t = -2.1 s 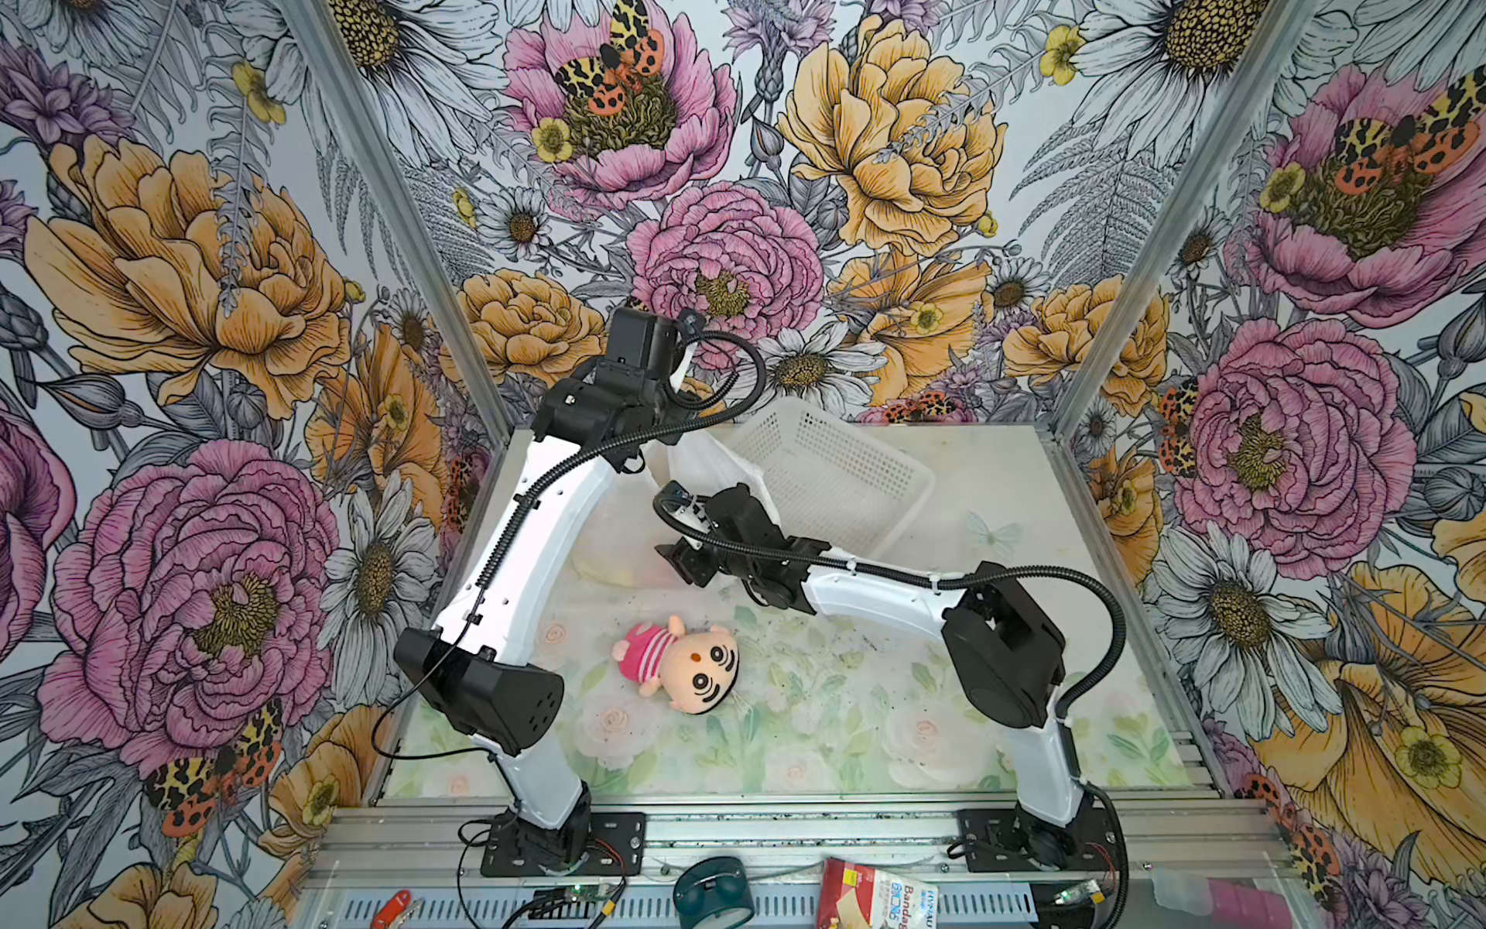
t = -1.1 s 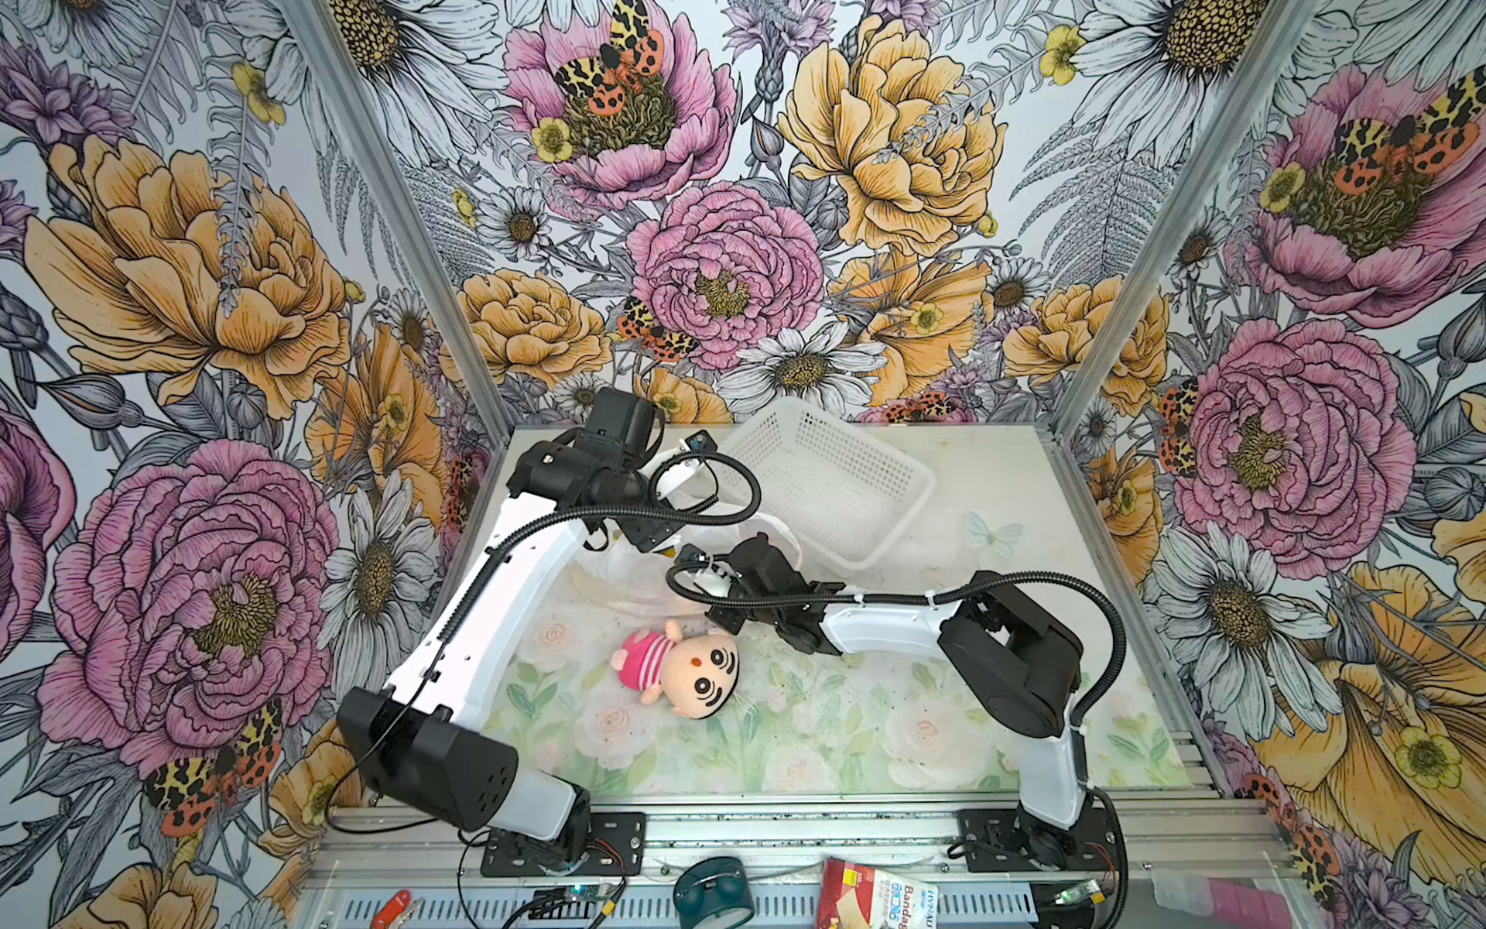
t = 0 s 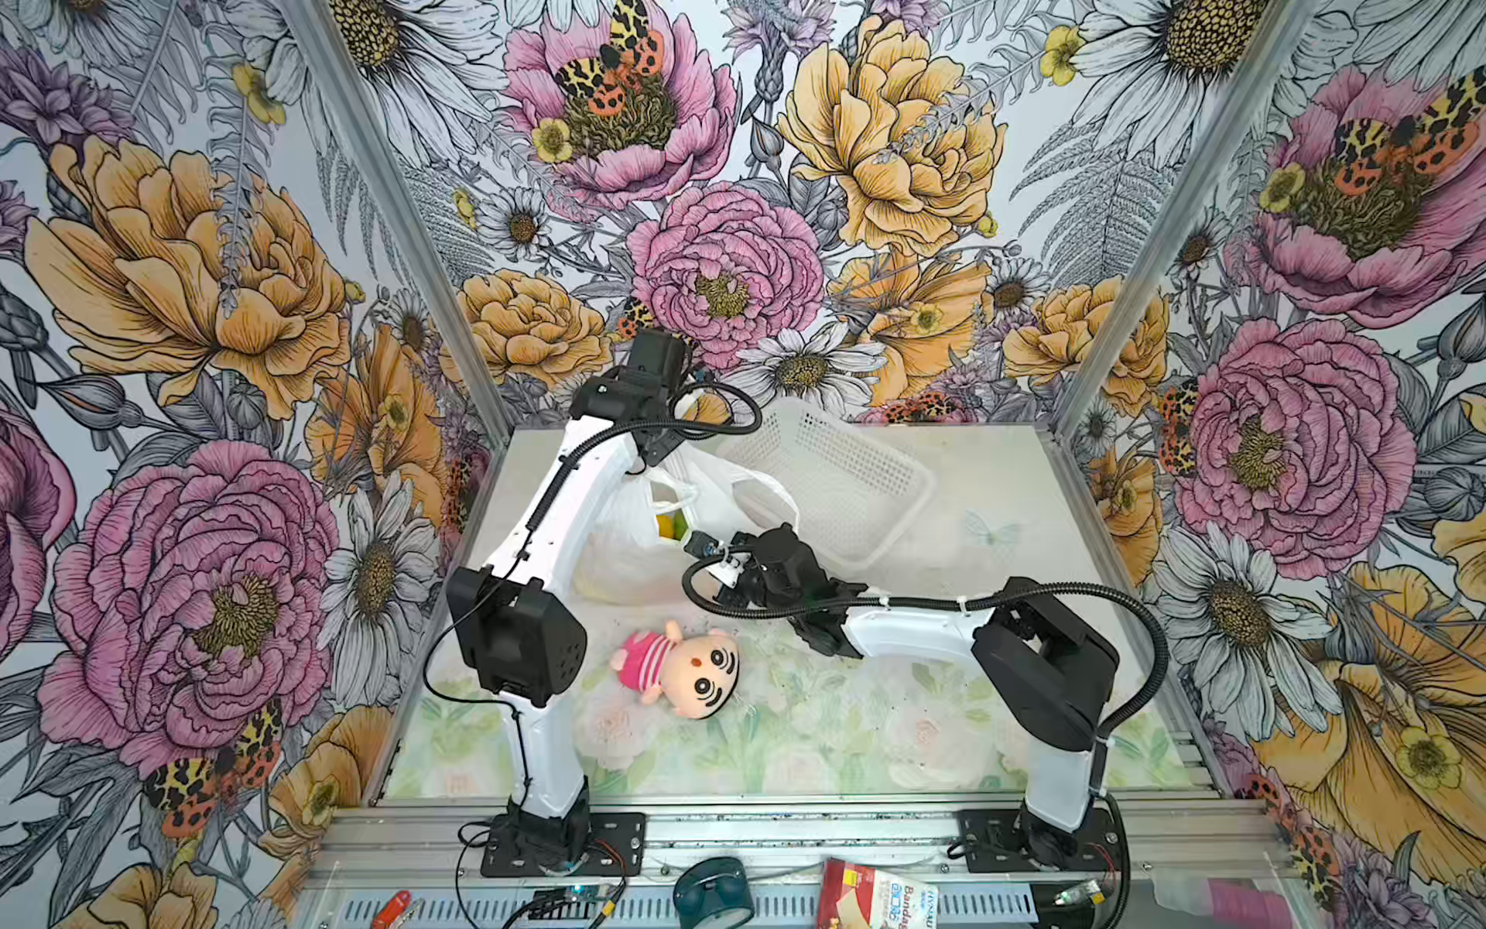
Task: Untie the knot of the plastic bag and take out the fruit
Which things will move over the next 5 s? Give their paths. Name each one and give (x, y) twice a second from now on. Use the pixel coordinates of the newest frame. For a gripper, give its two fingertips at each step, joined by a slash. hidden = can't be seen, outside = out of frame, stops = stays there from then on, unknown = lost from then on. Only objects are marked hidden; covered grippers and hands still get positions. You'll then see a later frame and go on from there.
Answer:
white plastic bag: (669, 527) (671, 531) (672, 537) (666, 550) (662, 551) (666, 557) (666, 556) (666, 557) (671, 558) (698, 566) (737, 580)
doll in pink outfit: (680, 667) (680, 667) (680, 667) (680, 671) (680, 671) (680, 671) (680, 671) (680, 671) (680, 671) (687, 683) (715, 732)
yellow peach with red blush: hidden hidden (688, 545) (690, 550) hidden hidden hidden (687, 553) (705, 548) (769, 534) (809, 521)
yellow lemon: hidden hidden hidden hidden hidden hidden hidden hidden hidden (684, 556) (724, 594)
orange fruit: hidden hidden (655, 541) hidden (664, 562) hidden hidden hidden hidden (691, 589) (729, 618)
green fruit: hidden hidden (658, 507) (673, 523) (680, 513) hidden hidden hidden (683, 535) (723, 556) (756, 585)
long yellow fruit: (671, 525) (672, 522) (675, 524) (683, 543) hidden (676, 548) (672, 540) (673, 541) (684, 547) (741, 578) (792, 602)
robot's left gripper: (642, 427)/(642, 427) (606, 404)/(606, 404) (656, 462)/(656, 462) (675, 464)/(675, 464) stops
robot's right gripper: (697, 557)/(698, 556) (723, 591)/(733, 567) (719, 578)/(732, 551) (684, 560)/(703, 538) (662, 570)/(688, 541) (680, 569)/(707, 539) (681, 580)/(701, 555) (693, 579)/(714, 553) (697, 574)/(719, 546) (762, 542)/(791, 512) (765, 539)/(789, 508)

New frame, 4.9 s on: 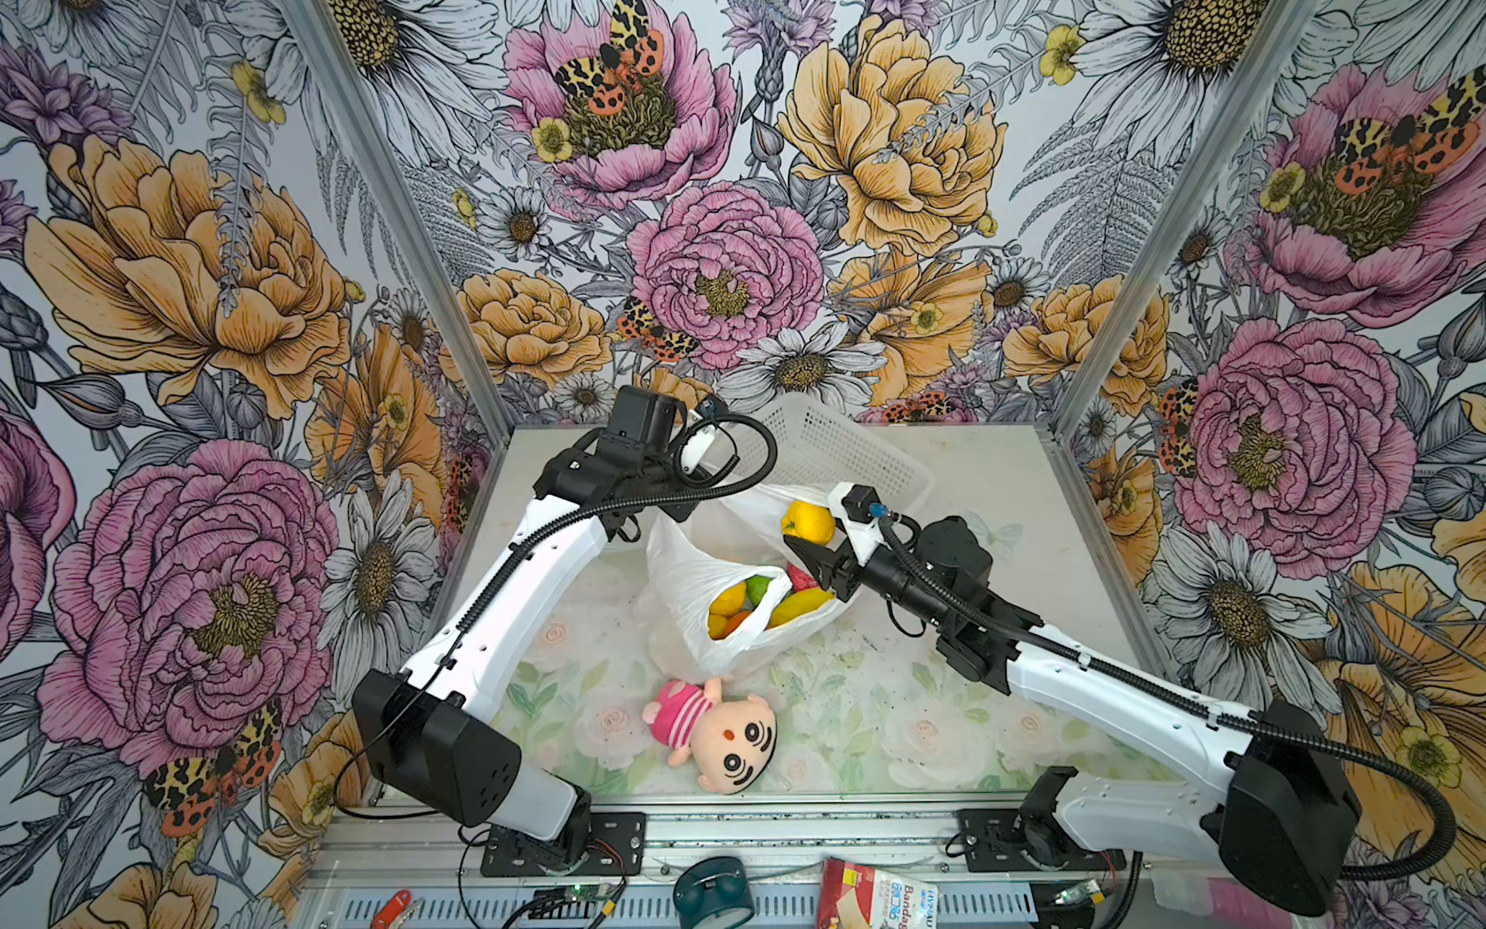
white plastic bag: (741, 583) (721, 571) (702, 558) (683, 546) stops
yellow peach with red blush: (808, 523) (815, 514) (822, 506) (829, 497) (864, 472) hidden hidden (847, 506) stops
yellow lemon: (729, 599) (704, 571) (680, 543) (655, 516) stops
orange fruit: (734, 622) (709, 599) (684, 576) (659, 553) (659, 553) (659, 553) (659, 553) (659, 553) (659, 553) (659, 553) (653, 564)
green fruit: (762, 590) (735, 564) (709, 537) (683, 511) stops
long yellow fruit: (799, 606) (765, 584) (732, 563) (699, 541) stops
robot's left gripper: (693, 474)/(693, 474) (646, 377)/(646, 377) (658, 435)/(658, 435) (689, 445)/(689, 445) stops
robot's right gripper: (787, 535)/(813, 506) (730, 565)/(746, 530) (717, 588)/(728, 552) (809, 510)/(834, 481) (859, 466)/(889, 464) (840, 485)/(869, 482) (828, 506)/(855, 502) (820, 510)/(865, 503) (840, 471)/(891, 468) (910, 455)/(938, 466) (818, 480)/(849, 461)

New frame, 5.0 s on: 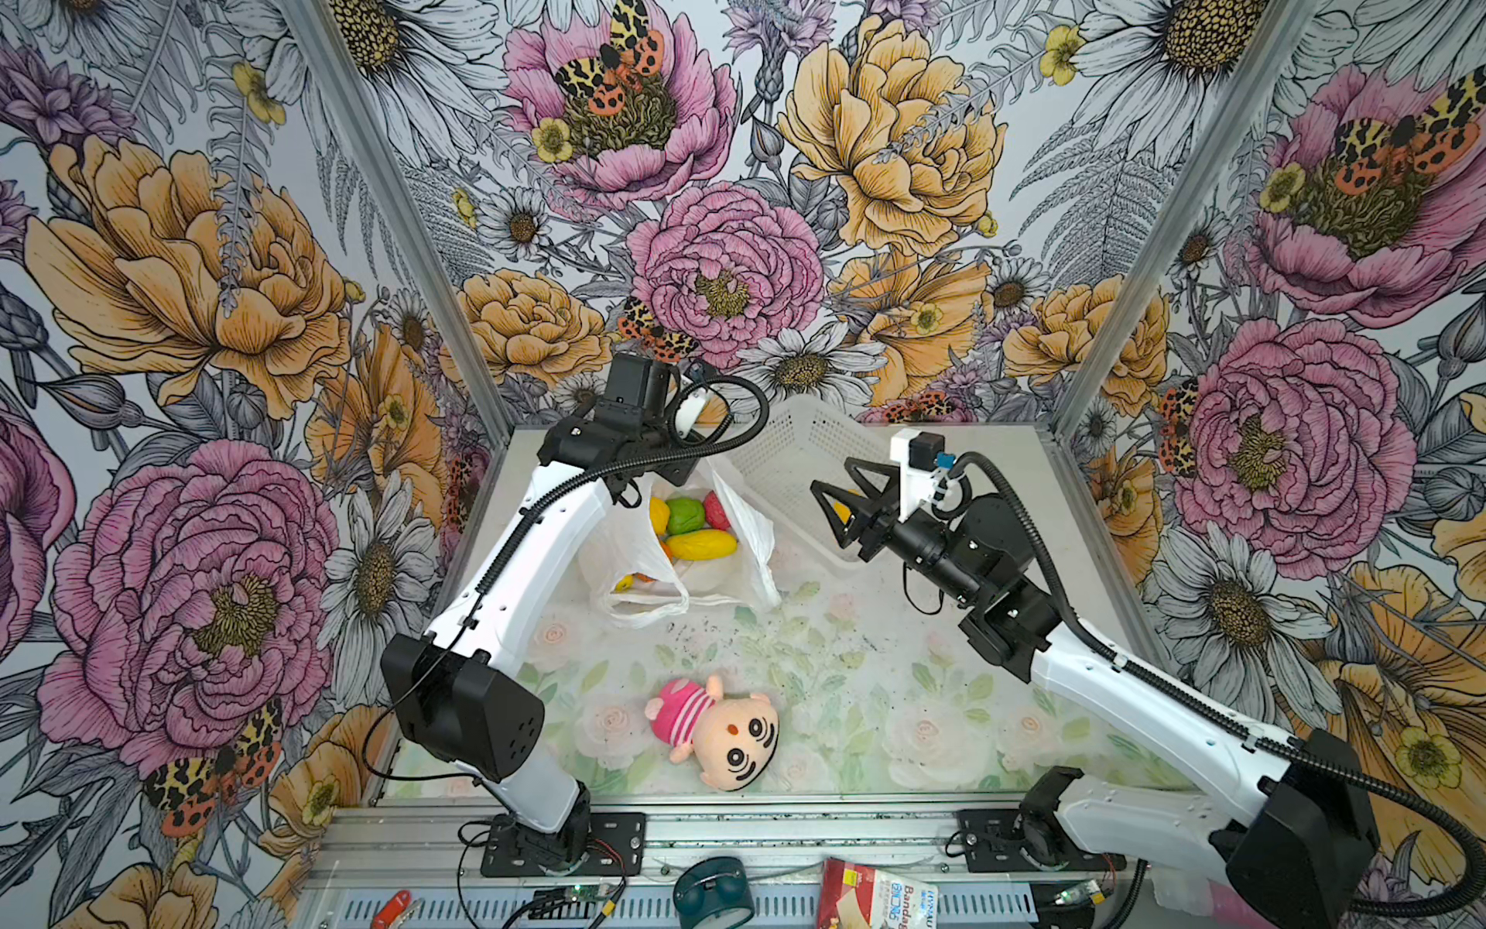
white plastic bag: (683, 546) (680, 546) (680, 546) (679, 546) (674, 545) (667, 539) (673, 518) (684, 511) (689, 522) (687, 539) (695, 551)
yellow lemon: (655, 516) (662, 523) (662, 523) (662, 523) (661, 524) (657, 521) (657, 516) hidden hidden hidden (789, 509)
orange fruit: (653, 564) (648, 576) (648, 576) (647, 577) (646, 580) (646, 578) hidden hidden hidden (680, 576) (688, 590)
green fruit: (685, 516) (692, 530) (692, 530) (692, 530) (691, 528) (687, 523) hidden hidden hidden hidden (731, 564)
long yellow fruit: (701, 546) (703, 560) (703, 560) (703, 560) hidden hidden hidden hidden hidden (666, 541) (682, 543)
robot's right gripper: (818, 480)/(849, 461) (740, 543)/(748, 533) (722, 573)/(730, 561) (692, 570)/(693, 570) (695, 598)/(708, 565) (653, 564)/(679, 529) (655, 532)/(695, 498) (681, 526)/(705, 506) (684, 535)/(710, 512) (684, 558)/(710, 531) (762, 524)/(792, 495)

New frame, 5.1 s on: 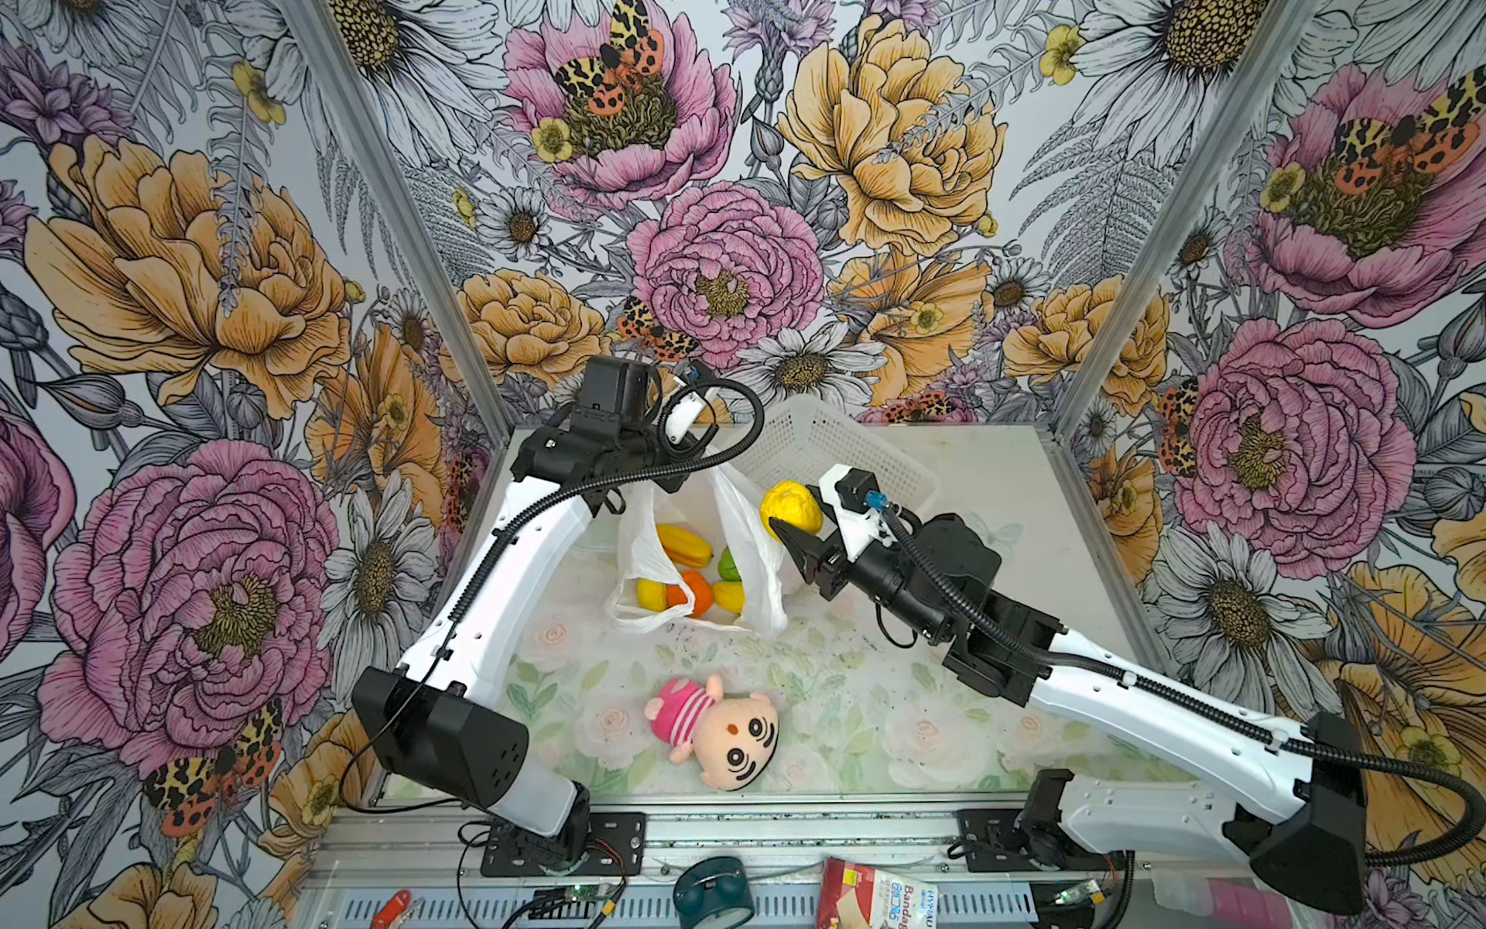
yellow lemon: (789, 509) (906, 446) hidden hidden hidden hidden hidden (866, 497) stops
robot's left gripper: (694, 442)/(694, 442) (693, 442)/(693, 442) (691, 442)/(691, 442) (683, 440)/(683, 440) (684, 440)/(684, 440) (683, 440)/(683, 440) (684, 440)/(684, 440) (684, 440)/(684, 440) (683, 439)/(683, 439) (650, 422)/(650, 422) (690, 477)/(690, 477)
robot's right gripper: (773, 518)/(805, 490) (889, 442)/(922, 443) (853, 462)/(883, 464) (854, 466)/(882, 470) (854, 472)/(883, 476) (852, 476)/(887, 480) (811, 477)/(839, 469) (710, 570)/(721, 555) (684, 545)/(688, 538) (704, 524)/(719, 510) (683, 563)/(707, 529)

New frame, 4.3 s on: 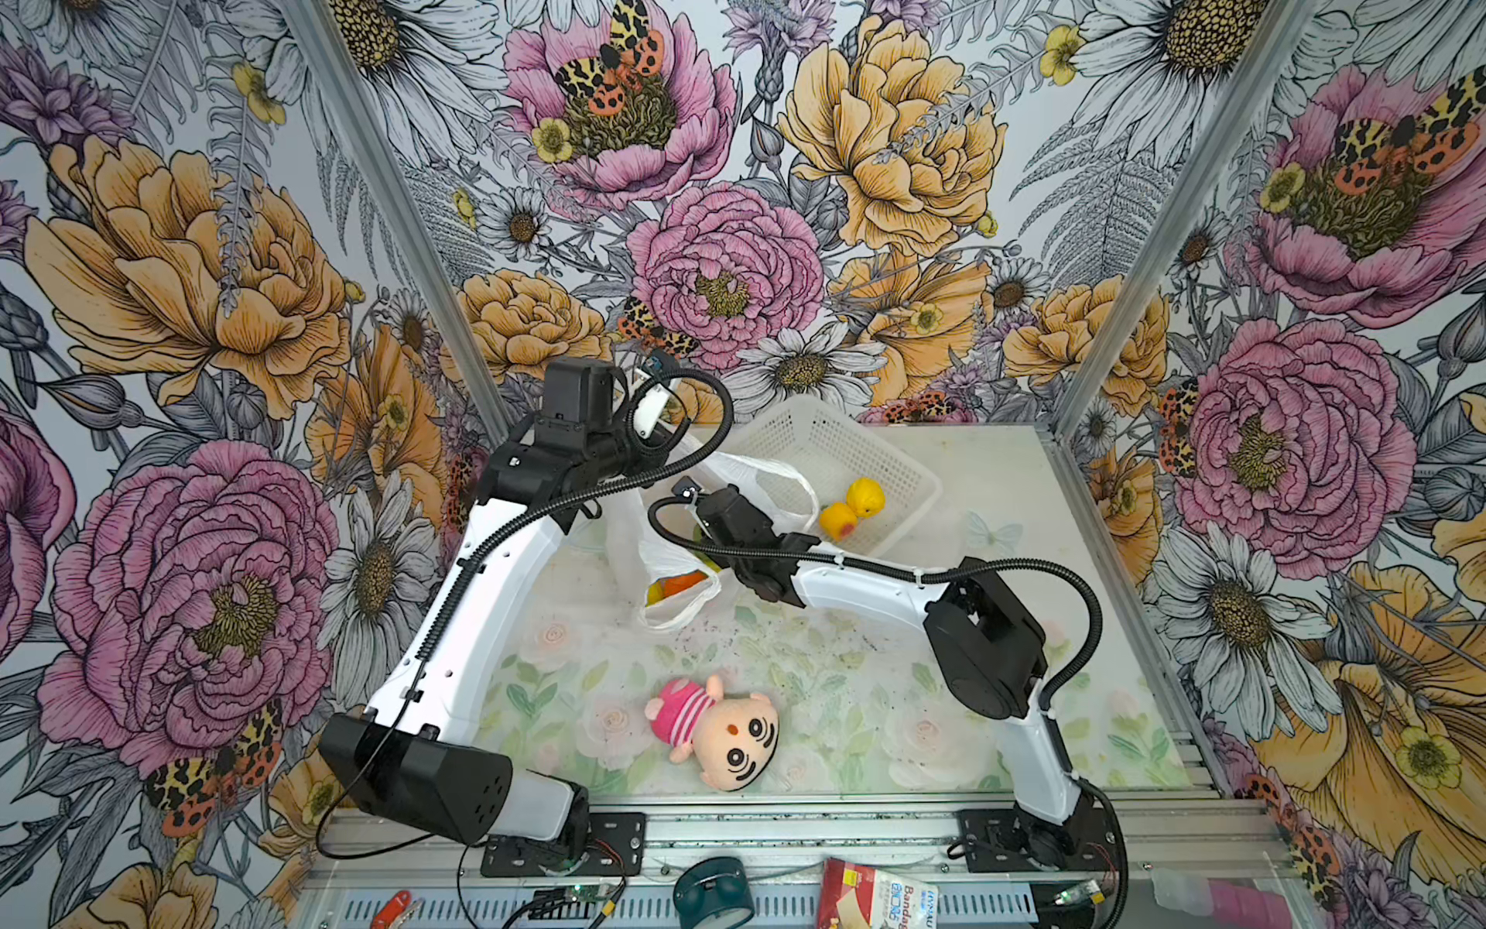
white plastic bag: (699, 536) (700, 541) (702, 546) (703, 550) (703, 550) (703, 550) (708, 553) (714, 557) (714, 571) (711, 592) (708, 597)
orange fruit: (683, 583) (680, 586) (678, 589) (676, 592) (676, 592) (680, 592) (687, 596) (693, 602) (688, 613) (681, 617) hidden
robot's left gripper: (661, 429)/(661, 429) (701, 473)/(701, 473) (686, 475)/(686, 475) (686, 475)/(686, 475) (685, 474)/(685, 474) (685, 474)/(685, 474) (683, 474)/(683, 474) (681, 474)/(681, 474) (688, 477)/(688, 477) (681, 524)/(681, 524) (683, 521)/(683, 521)
robot's right gripper: (714, 517)/(726, 505) (686, 551)/(708, 523) (669, 567)/(701, 527) (661, 552)/(700, 513) (667, 550)/(697, 516) (674, 547)/(698, 516) (696, 566)/(704, 555) (700, 556)/(710, 544) (720, 600)/(744, 574) (723, 607)/(758, 577) (680, 613)/(720, 577)

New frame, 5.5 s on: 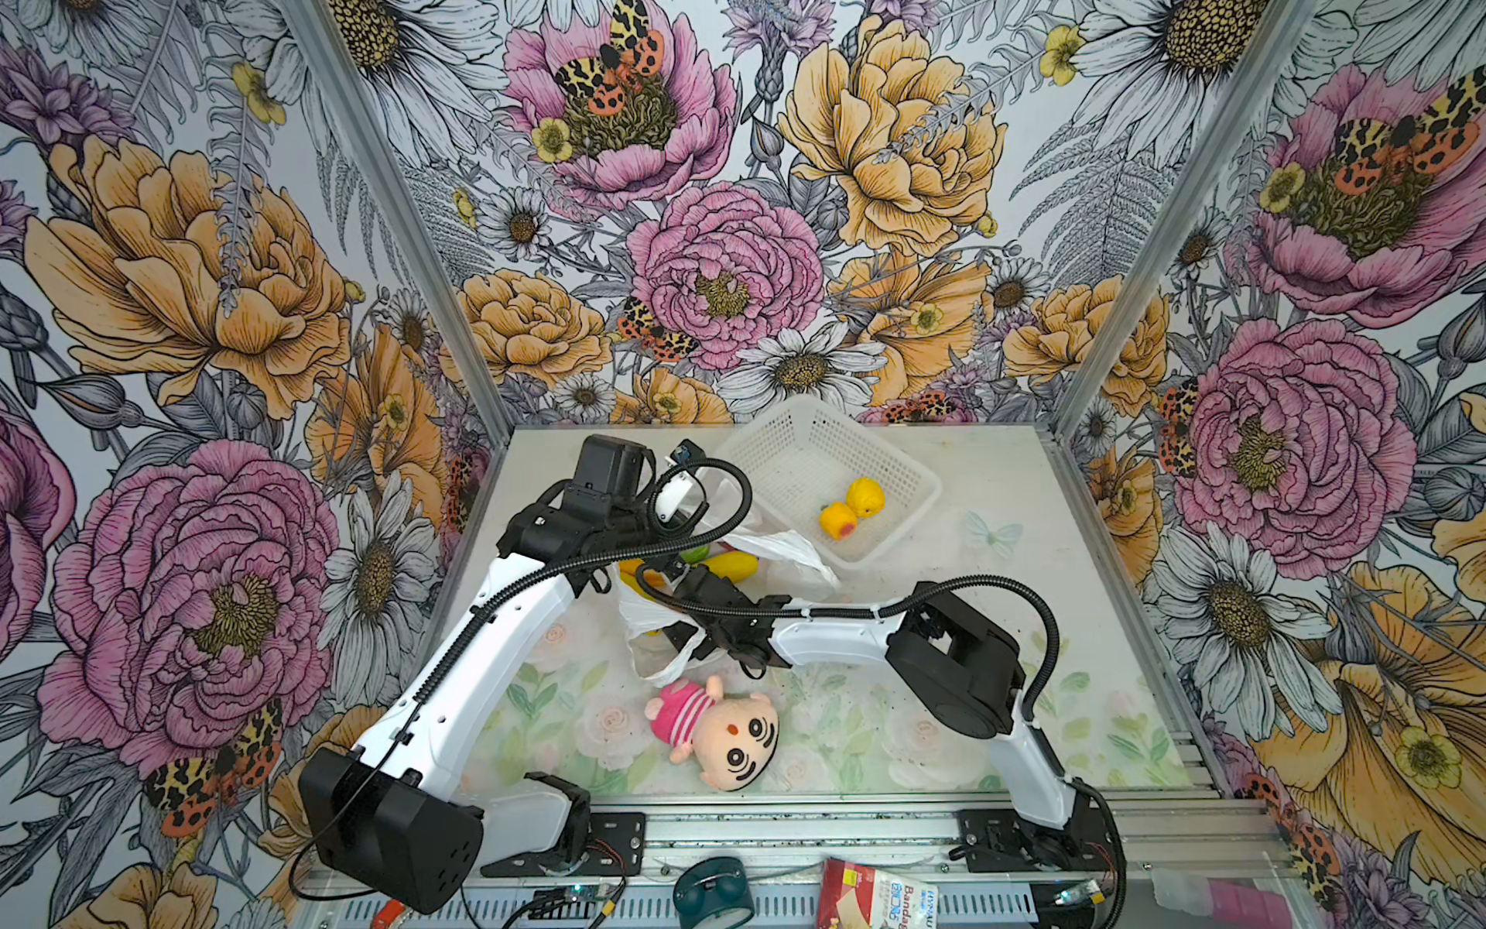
orange fruit: hidden hidden (750, 590) (875, 479) (875, 470) (864, 489) (861, 504) (866, 521) stops
robot's right gripper: (673, 626)/(710, 595) (689, 628)/(719, 602) (718, 607)/(751, 576) (853, 477)/(894, 468) (855, 480)/(891, 476) (849, 496)/(883, 492) (850, 505)/(884, 501) (847, 505)/(889, 501) (855, 497)/(898, 492) (800, 546)/(827, 522) (723, 630)/(732, 607)

